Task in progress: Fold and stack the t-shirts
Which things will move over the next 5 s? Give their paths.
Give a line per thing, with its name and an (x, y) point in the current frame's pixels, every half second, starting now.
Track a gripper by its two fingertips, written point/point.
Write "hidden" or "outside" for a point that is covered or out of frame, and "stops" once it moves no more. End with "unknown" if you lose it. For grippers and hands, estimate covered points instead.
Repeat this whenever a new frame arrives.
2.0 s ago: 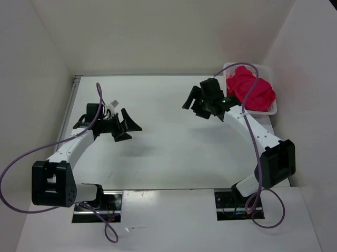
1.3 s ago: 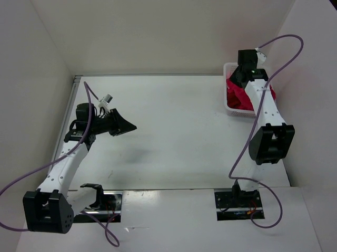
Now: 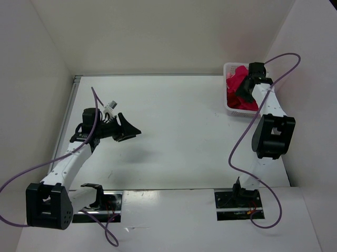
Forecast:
crimson t-shirt: (250, 90) (250, 90) (250, 81) (204, 78) (169, 119) (170, 134) (174, 132) (174, 132) (173, 126) (171, 114) (169, 101)
robot's left gripper: (136, 135)/(141, 132) (136, 135)/(141, 132) (134, 129)/(139, 125) (124, 125)/(130, 118) (116, 124)/(122, 116) (116, 135)/(124, 128) (120, 150)/(129, 143) (126, 137)/(134, 132) (134, 128)/(134, 128) (97, 65)/(97, 65) (69, 48)/(69, 48)
robot's right gripper: (238, 97)/(244, 101) (241, 98)/(241, 98) (253, 45)/(253, 45) (219, 4)/(219, 4) (188, 71)/(188, 71) (196, 83)/(196, 83) (200, 80)/(200, 80) (200, 86)/(200, 86) (200, 86)/(200, 86) (215, 58)/(215, 58) (227, 22)/(227, 22)

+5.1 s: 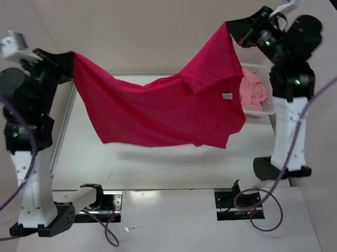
crimson t-shirt: (168, 100) (160, 109) (156, 111) (155, 110) (155, 110) (155, 110) (154, 110) (154, 111) (154, 109) (157, 100) (163, 87)
robot's left gripper: (73, 51)/(73, 51) (110, 93)/(110, 93) (96, 83)/(109, 75) (99, 131)/(103, 127) (96, 142)/(99, 134) (97, 135)/(99, 131) (97, 132)/(97, 132) (99, 134)/(99, 134) (102, 135)/(102, 135) (111, 114)/(111, 114) (76, 36)/(76, 36)
robot's right gripper: (225, 22)/(225, 22) (199, 68)/(199, 68) (201, 62)/(204, 64) (191, 116)/(191, 117) (195, 135)/(196, 136) (195, 135)/(196, 136) (196, 145)/(201, 149) (195, 153)/(201, 157) (194, 151)/(197, 153) (198, 113)/(198, 113) (250, 24)/(250, 24)

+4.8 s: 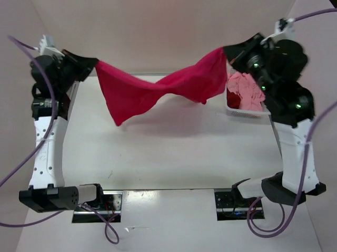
crimson t-shirt: (158, 85) (168, 90) (161, 118) (163, 49) (158, 81) (158, 109) (158, 112) (157, 110) (156, 106) stops
robot's left gripper: (97, 59)/(97, 59) (72, 28)/(72, 28) (103, 73)/(103, 73) (84, 41)/(84, 41) (94, 79)/(94, 79) (105, 134)/(105, 134) (102, 140)/(102, 140) (101, 130)/(101, 130) (101, 124)/(101, 124) (101, 124)/(101, 124) (92, 124)/(96, 117)
robot's right gripper: (224, 48)/(224, 48) (250, 15)/(250, 15) (198, 48)/(198, 48) (211, 10)/(211, 10) (205, 85)/(205, 85) (204, 137)/(204, 137) (206, 145)/(206, 145) (200, 115)/(200, 115) (197, 97)/(197, 97) (195, 96)/(195, 96) (194, 96)/(203, 101)

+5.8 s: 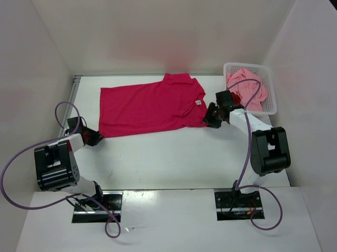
crimson t-shirt: (154, 106) (154, 106) (154, 105) (153, 108) (159, 117) (162, 123) stops
robot's left gripper: (102, 137)/(102, 137) (99, 134)/(99, 134) (98, 131)/(98, 131) (94, 136)/(94, 136) (94, 145)/(94, 144) (92, 148)/(98, 137) (128, 138)/(128, 138) (137, 150)/(137, 150) (139, 145)/(139, 145) (139, 137)/(139, 137) (126, 116)/(126, 116)
robot's right gripper: (202, 122)/(207, 125) (206, 124)/(211, 127) (208, 125)/(209, 126) (213, 128)/(213, 128) (218, 139)/(218, 139) (218, 145)/(220, 146) (187, 139)/(193, 142) (184, 141)/(188, 143) (180, 130)/(181, 131) (176, 123)/(179, 125) (159, 145)/(159, 145)

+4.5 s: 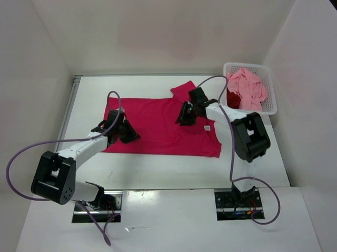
crimson t-shirt: (162, 123) (162, 123) (162, 123) (160, 128) (161, 132) stops
robot's left gripper: (139, 137)/(139, 137) (126, 116)/(126, 116) (113, 115)/(113, 115) (106, 114)/(106, 114) (97, 117)/(100, 113) (98, 112)/(100, 109) (99, 109)/(100, 108) (100, 110)/(101, 109) (101, 111)/(101, 111) stops
robot's right gripper: (176, 123)/(179, 125) (159, 145)/(159, 145) (141, 147)/(141, 147) (141, 158)/(141, 158) (144, 156)/(144, 156) (151, 137)/(151, 137) (169, 121)/(170, 121) (185, 93)/(189, 94) (182, 85)/(192, 88) (184, 87)/(191, 90) (180, 85)/(187, 87)

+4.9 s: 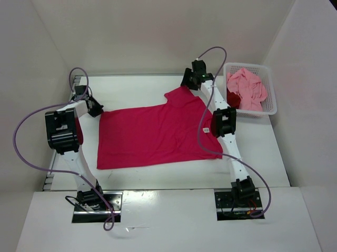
crimson t-shirt: (161, 132) (161, 132) (161, 130) (160, 132) (159, 138) (161, 143) stops
robot's left gripper: (103, 112)/(103, 112) (104, 112)/(104, 112) (104, 109)/(104, 109) (102, 109)/(102, 109) (101, 113)/(101, 113) (100, 128)/(100, 128) (96, 131)/(99, 128) (110, 136)/(113, 133) (102, 139)/(107, 134) (100, 143)/(106, 138) (103, 145)/(106, 141)
robot's right gripper: (181, 86)/(189, 88) (181, 86)/(181, 86) (188, 79)/(188, 79) (199, 86)/(199, 86) (208, 113)/(208, 113) (215, 135)/(215, 135) (214, 141)/(214, 141) (187, 131)/(194, 132) (183, 134)/(190, 135) (185, 139)/(185, 139) (182, 150)/(187, 151)

